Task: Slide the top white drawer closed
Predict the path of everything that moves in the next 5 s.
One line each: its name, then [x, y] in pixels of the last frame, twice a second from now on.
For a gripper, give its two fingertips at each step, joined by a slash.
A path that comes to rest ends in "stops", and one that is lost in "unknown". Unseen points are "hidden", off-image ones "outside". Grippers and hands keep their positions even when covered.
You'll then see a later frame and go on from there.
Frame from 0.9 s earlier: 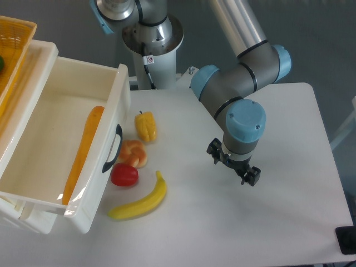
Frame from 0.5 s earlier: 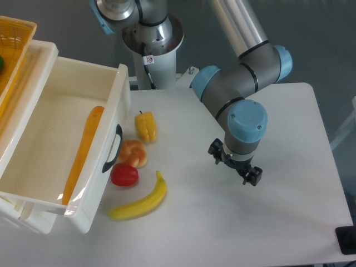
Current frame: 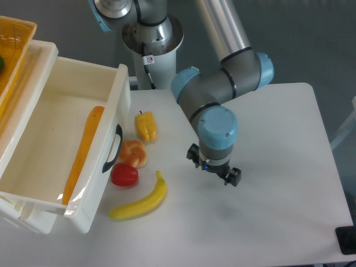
white drawer with black handle: [67, 142] [67, 142] [67, 142] [67, 142] [63, 141] [57, 140] [43, 138] [29, 135] [22, 133] [17, 132] [16, 132]
long orange baguette: [83, 154] [83, 154] [83, 154] [83, 154] [79, 153] [73, 151] [57, 148] [42, 145] hidden hidden hidden
gripper: [228, 182]/[201, 166] [208, 179]/[179, 172] [181, 179]/[179, 179] [144, 157]/[144, 157] [122, 153]/[122, 153] [111, 150]/[111, 150] [96, 148]/[96, 148] [79, 146]/[79, 146] [70, 153]/[70, 153] [60, 154]/[60, 154] [53, 155]/[53, 155]

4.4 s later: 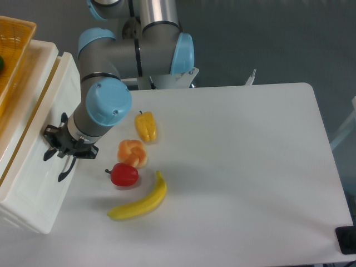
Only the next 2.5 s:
gripper: [62, 154]/[62, 154] [53, 155]/[53, 155] [59, 157]/[59, 157] [128, 165]/[110, 161] [197, 165]/[173, 164] [241, 171]/[209, 171]

